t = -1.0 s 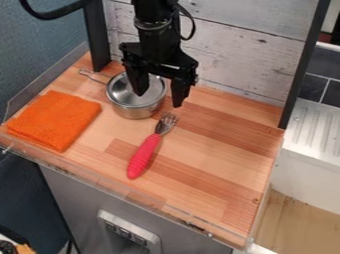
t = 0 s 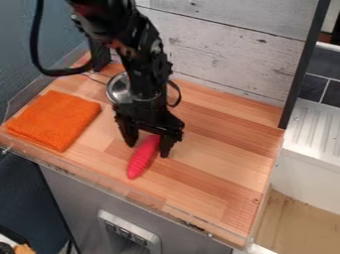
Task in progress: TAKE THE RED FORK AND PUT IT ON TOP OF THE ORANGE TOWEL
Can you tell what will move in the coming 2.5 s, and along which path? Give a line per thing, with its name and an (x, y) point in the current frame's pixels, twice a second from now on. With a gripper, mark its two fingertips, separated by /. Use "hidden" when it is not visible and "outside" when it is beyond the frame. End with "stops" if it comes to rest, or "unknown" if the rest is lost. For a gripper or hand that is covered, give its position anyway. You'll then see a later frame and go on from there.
red-handled fork: (150, 147) (146, 141) (141, 131) (89, 116) (65, 112) (61, 110)
black robot gripper: (131, 146)/(164, 157) (138, 140)/(160, 148) (135, 130)/(152, 135) (83, 113)/(101, 116) (55, 115)/(72, 118) (52, 112)/(69, 116)

